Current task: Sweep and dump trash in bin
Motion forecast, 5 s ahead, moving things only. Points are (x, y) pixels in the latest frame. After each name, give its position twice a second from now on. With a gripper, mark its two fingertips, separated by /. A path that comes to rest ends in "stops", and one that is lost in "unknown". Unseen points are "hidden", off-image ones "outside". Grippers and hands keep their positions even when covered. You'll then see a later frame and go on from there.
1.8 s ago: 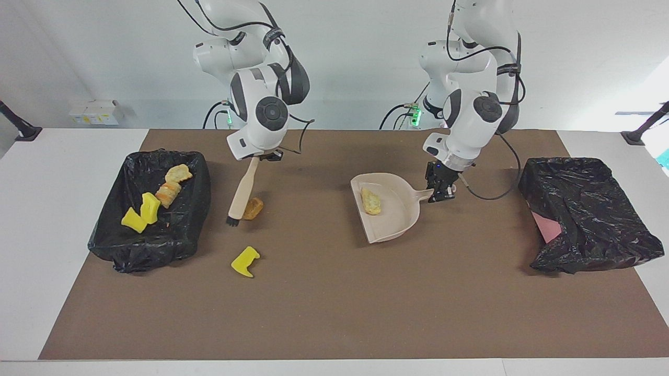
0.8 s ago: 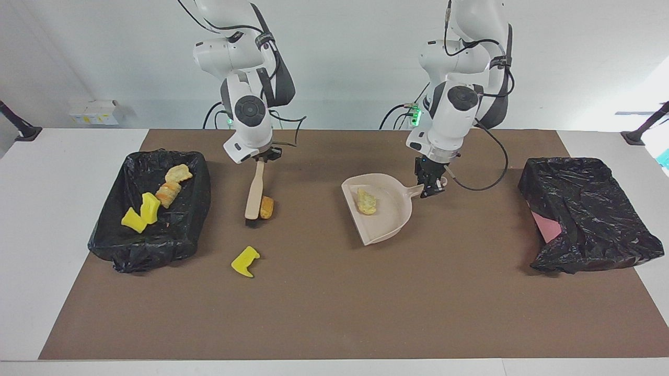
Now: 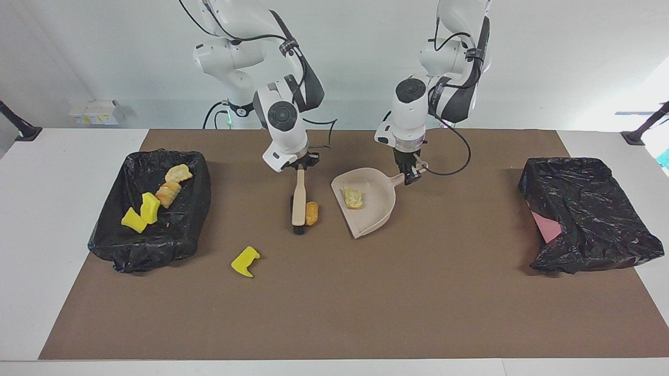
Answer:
beige hand brush: (299, 200) (337, 185) (327, 188) (282, 202) (238, 222) (223, 238) (229, 247) (252, 246) (300, 222) (332, 193) (332, 179)
beige dustpan: (365, 201) (364, 201) (362, 209) (362, 214) (361, 213) (358, 209) (356, 208) (356, 208) (355, 207) stops
orange-brown nugget: (310, 213) (352, 201) (359, 209) (362, 214) (363, 213) (359, 209) (358, 207) (357, 206) (356, 206) stops
yellow sponge scrap: (246, 261) (246, 261) (246, 261) (246, 261) (246, 261) (246, 261) (247, 260) (263, 253) (310, 229) (342, 197) (341, 190)
pale yellow food scrap: (352, 197) (363, 191) (367, 198) (369, 203) (368, 200) (364, 196) stops
robot's left gripper: (403, 178)/(407, 185) (400, 179)/(404, 186) (397, 189)/(400, 195) (401, 196)/(405, 203) (396, 189)/(401, 195) (394, 181)/(399, 187) (393, 181)/(398, 187) (392, 180)/(397, 187) (392, 182)/(396, 188) (390, 184)/(395, 190) (388, 189)/(391, 195)
robot's right gripper: (297, 168)/(304, 168) (327, 156)/(334, 155) (330, 151)/(338, 149) (276, 168)/(284, 167) (227, 186)/(235, 186) (209, 200)/(218, 198) (215, 216)/(224, 214) (236, 213)/(244, 211) (286, 191)/(293, 189) (318, 161)/(325, 159) (317, 144)/(324, 142)

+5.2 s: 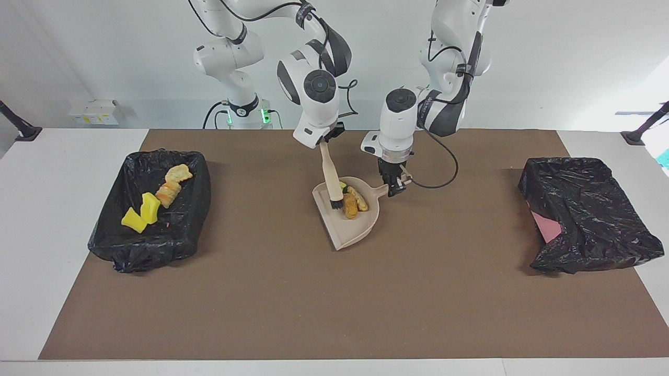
beige hand brush: (330, 175) (328, 173) (321, 168) (323, 163) (335, 157) (344, 152) (346, 147) stops
beige dustpan: (348, 210) (355, 215) (367, 218) (392, 213) (436, 199) (485, 188) (531, 187) (582, 180) (616, 185) (628, 188) (635, 184)
orange-brown nugget: (350, 206) (353, 209) (362, 210) (386, 205) (429, 191) (480, 181) (525, 179) (574, 174) (593, 183) (570, 191) (552, 193)
yellow sponge scrap: (340, 192) (345, 195) (352, 197) (375, 190) (418, 174) (469, 163) (513, 162) (562, 157) (591, 162) (592, 170) (589, 185)
pale yellow food scrap: (358, 198) (364, 204) (374, 206) (398, 202) (442, 190) (494, 181) (539, 179) (592, 173) (621, 178) (605, 196) (590, 211)
robot's left gripper: (387, 190)/(391, 197) (394, 194)/(399, 201) (404, 197)/(409, 204) (431, 192)/(436, 200) (477, 183)/(483, 191) (529, 174)/(535, 182) (574, 173)/(581, 181) (637, 161)/(644, 169) outside outside outside
robot's right gripper: (319, 142)/(326, 141) (317, 138)/(325, 137) (311, 131)/(319, 131) (313, 129)/(320, 128) (329, 127)/(335, 126) (340, 125)/(347, 125) (342, 121)/(349, 121) (342, 121)/(349, 121) (339, 126)/(349, 125) (333, 127)/(346, 127) (284, 152)/(312, 155)

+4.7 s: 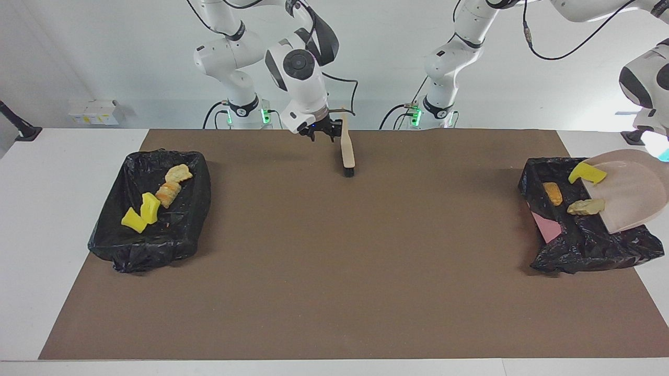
beige dustpan: (629, 189) (640, 180) (639, 178) (593, 188) (544, 199) (487, 209) (427, 219) (377, 237) (354, 241) stops
yellow sponge scrap: (586, 173) (592, 194) (595, 196) hidden (596, 196) stops
robot's left gripper: outside outside outside (612, 135)/(626, 137) (534, 152)/(545, 152) (469, 165)/(479, 165) (413, 175)/(423, 175) (366, 197)/(376, 198) (346, 203)/(357, 204) (349, 203)/(378, 204) (400, 219)/(431, 218)
robot's right gripper: (316, 138)/(333, 139) (260, 160)/(290, 163) (209, 144)/(243, 147) (193, 122)/(229, 126) (189, 123)/(224, 128) (183, 122)/(218, 128) stops

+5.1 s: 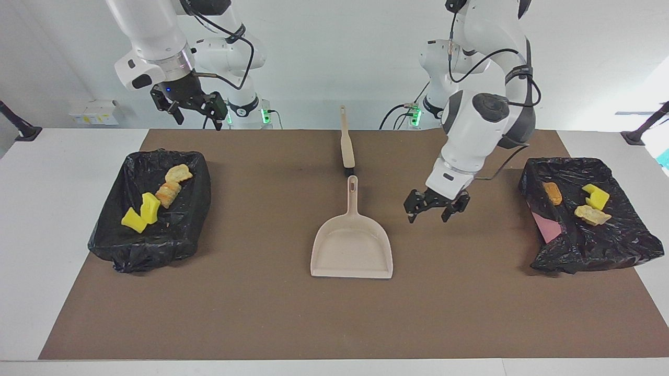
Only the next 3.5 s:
robot's left gripper: (411, 221)/(441, 220) (468, 217)/(500, 215) (503, 200)/(535, 199) (500, 196)/(534, 195) (501, 179)/(539, 180) (508, 145)/(546, 146) (505, 139)/(543, 141) (505, 139)/(542, 140)

